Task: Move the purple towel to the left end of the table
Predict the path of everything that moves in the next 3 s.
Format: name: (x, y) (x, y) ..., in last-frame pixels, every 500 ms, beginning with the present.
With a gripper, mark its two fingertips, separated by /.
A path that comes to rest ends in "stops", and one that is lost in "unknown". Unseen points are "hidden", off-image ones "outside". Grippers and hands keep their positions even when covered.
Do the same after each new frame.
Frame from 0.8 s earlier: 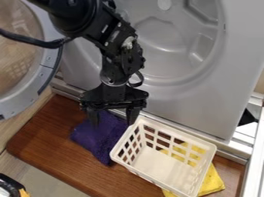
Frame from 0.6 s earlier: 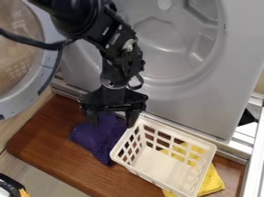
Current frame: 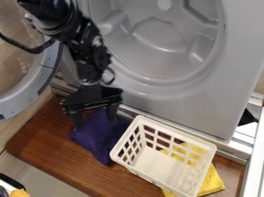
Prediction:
purple towel: (103, 137) (103, 137) (103, 138) (95, 136) (78, 133) (63, 131) (65, 132)
black robot gripper: (79, 127)/(111, 122) (84, 133)/(113, 125) (91, 138)/(119, 130) (85, 139)/(112, 130) (69, 138)/(95, 127) (54, 137)/(80, 125) (55, 137)/(81, 125)

